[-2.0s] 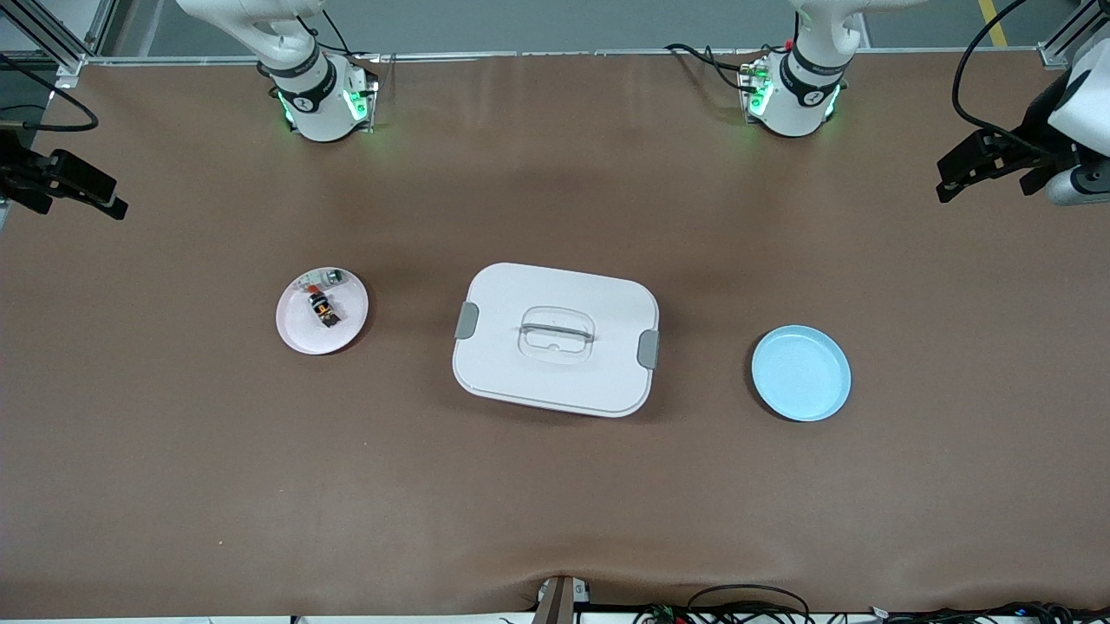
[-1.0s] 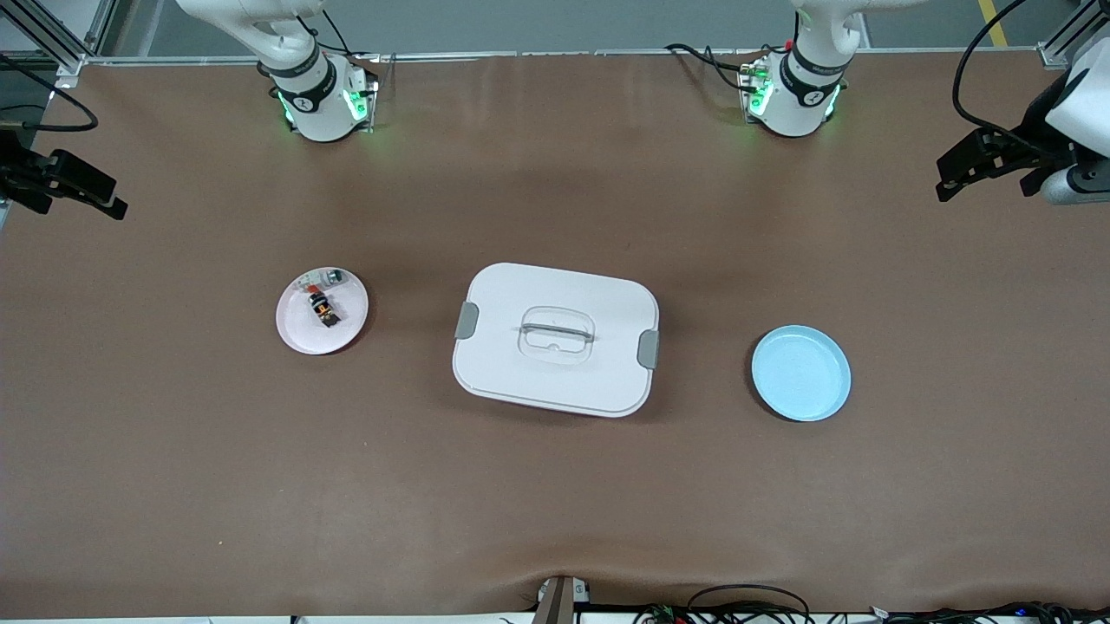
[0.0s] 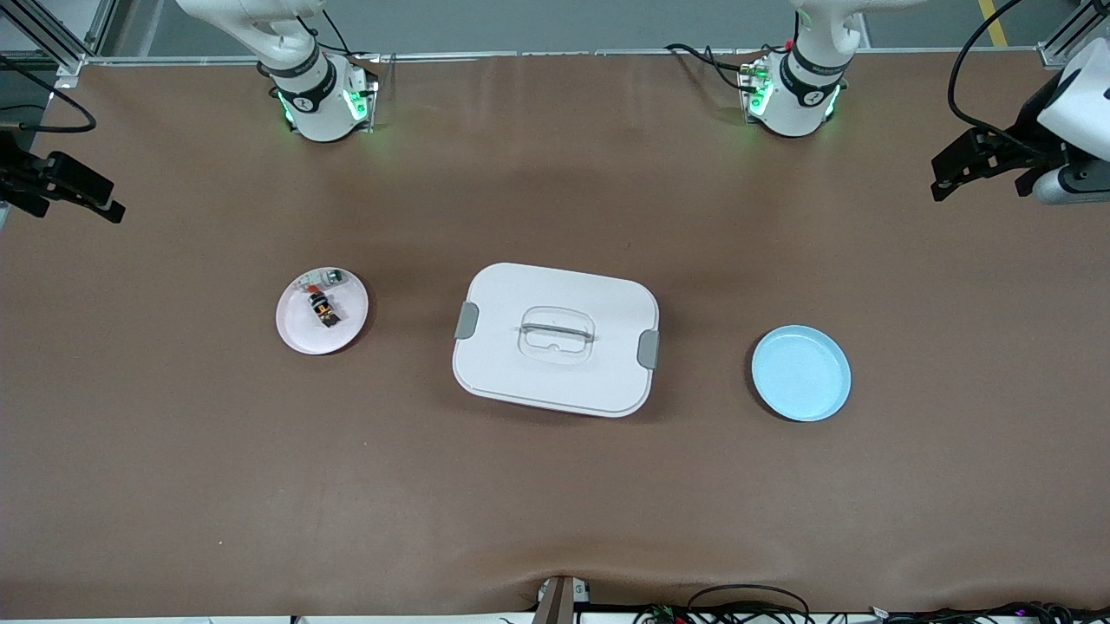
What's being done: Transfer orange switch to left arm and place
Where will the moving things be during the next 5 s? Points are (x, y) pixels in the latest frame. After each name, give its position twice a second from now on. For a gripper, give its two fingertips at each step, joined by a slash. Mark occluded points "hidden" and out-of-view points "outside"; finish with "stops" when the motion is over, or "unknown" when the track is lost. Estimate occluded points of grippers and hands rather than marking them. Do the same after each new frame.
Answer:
robot's right gripper: (51, 211)/(120, 217) (47, 214)/(116, 220) (65, 233)/(131, 239) (78, 268)/(139, 280) (135, 276)/(178, 308) (201, 285)/(233, 317) (258, 294)/(286, 326) (273, 297)/(300, 327) (285, 296)/(311, 326) (295, 297)/(322, 326) (302, 295)/(330, 323)

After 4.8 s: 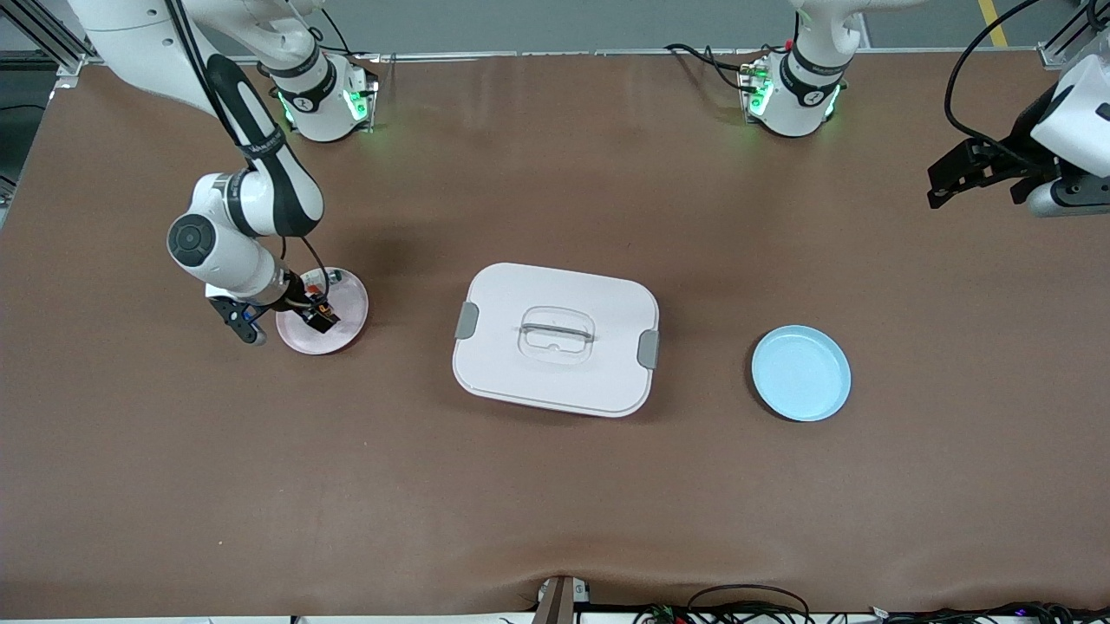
orange and black switch: (323, 309) (323, 309) (323, 309) (323, 309) (323, 309) (323, 309) (326, 312) (330, 316) (378, 318) (459, 316) (557, 291)
robot's left gripper: (934, 201)/(1010, 197) (933, 201)/(1008, 197) (931, 201)/(1006, 198) (931, 201)/(1006, 198) (931, 201)/(1006, 198) (931, 201)/(1006, 198) (932, 201)/(1007, 198) (932, 201)/(1007, 198) (929, 205)/(1004, 201) (910, 206)/(982, 206) (824, 200)/(889, 212)
robot's right gripper: (301, 296)/(328, 324) (306, 294)/(333, 322) (317, 294)/(344, 322) (313, 296)/(339, 324) (305, 297)/(329, 327) (309, 296)/(332, 326) (319, 297)/(337, 323) (325, 293)/(342, 320) (378, 291)/(390, 325) (464, 290)/(469, 331) (566, 260)/(569, 304)

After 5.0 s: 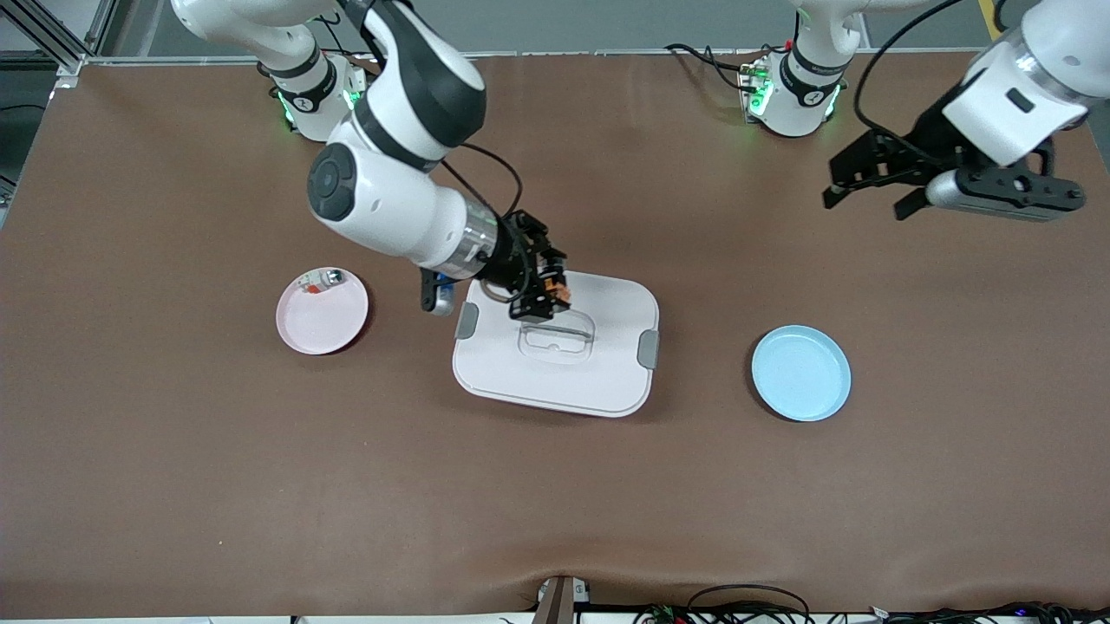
orange and black switch: (555, 291) (619, 281) (654, 281) (661, 279) (667, 277) (673, 276) (684, 288) (720, 303) (773, 315) (819, 326) (831, 336)
robot's left gripper: (827, 201)/(892, 212) (741, 224)/(791, 243) (668, 229)/(718, 258) (663, 247)/(706, 276) (646, 257)/(684, 281) (647, 263)/(670, 277) (659, 272)/(681, 285) (698, 288)/(722, 300) (759, 296)/(781, 314) (818, 305)/(835, 326) (838, 319)/(849, 341)
robot's right gripper: (564, 261)/(567, 305) (629, 249)/(631, 297) (665, 252)/(663, 300) (676, 247)/(674, 295) (684, 247)/(681, 295) (685, 248)/(681, 296) (675, 243)/(669, 307) (599, 254)/(603, 320) (496, 248)/(518, 307) (386, 259)/(429, 299) (254, 280)/(310, 294)

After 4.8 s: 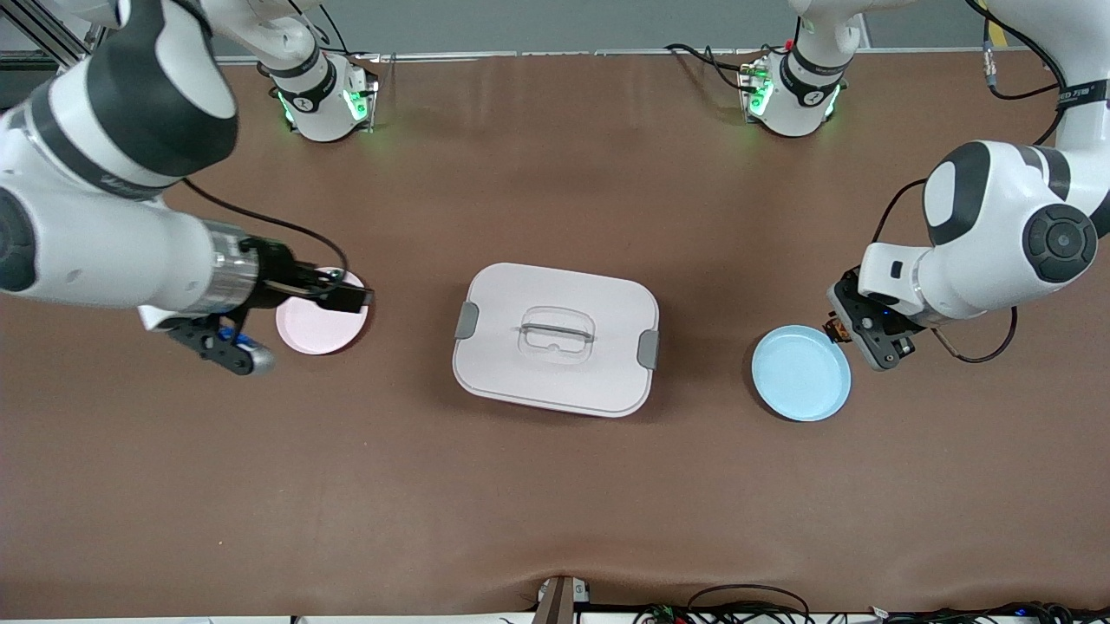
orange and black switch: (836, 329) (826, 344) (816, 359) (805, 367) stops
robot's left gripper: (834, 313)/(848, 335) (829, 327)/(838, 349) (820, 345)/(826, 366) (803, 359)/(807, 379) (795, 357)/(796, 376) (806, 356)/(810, 388) (836, 345)/(857, 392) (867, 322)/(911, 366) (909, 294)/(971, 323) (934, 258)/(1005, 266) (951, 238)/(1025, 239)
robot's right gripper: (318, 271)/(370, 295) (188, 273)/(247, 280) (130, 251)/(192, 255) (118, 249)/(181, 255) (111, 248)/(175, 255) (92, 247)/(159, 256) (79, 250)/(148, 250) (43, 233)/(116, 235) (21, 226)/(98, 228) outside/(70, 235) outside/(77, 232)

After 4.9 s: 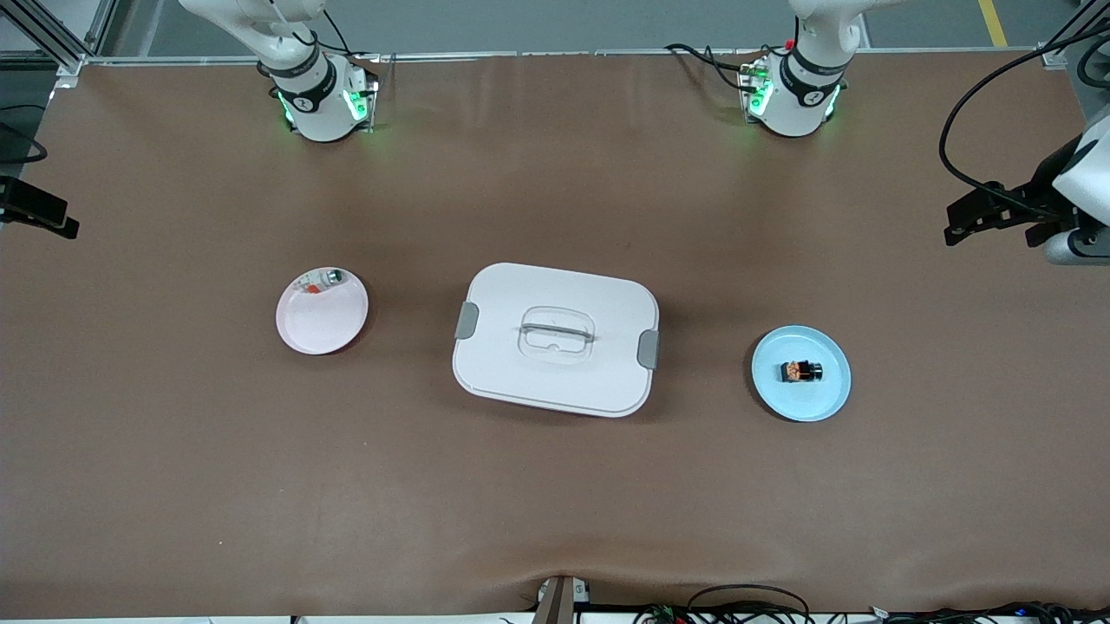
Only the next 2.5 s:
robot's left gripper: (950, 239)/(1024, 240) (963, 229)/(1040, 229) (946, 182)/(1027, 184) (941, 158)/(1020, 160) stops
robot's right gripper: outside/(75, 231) (11, 218)/(87, 221) outside/(75, 214) outside/(75, 205) (9, 192)/(83, 198) (12, 188)/(85, 195)

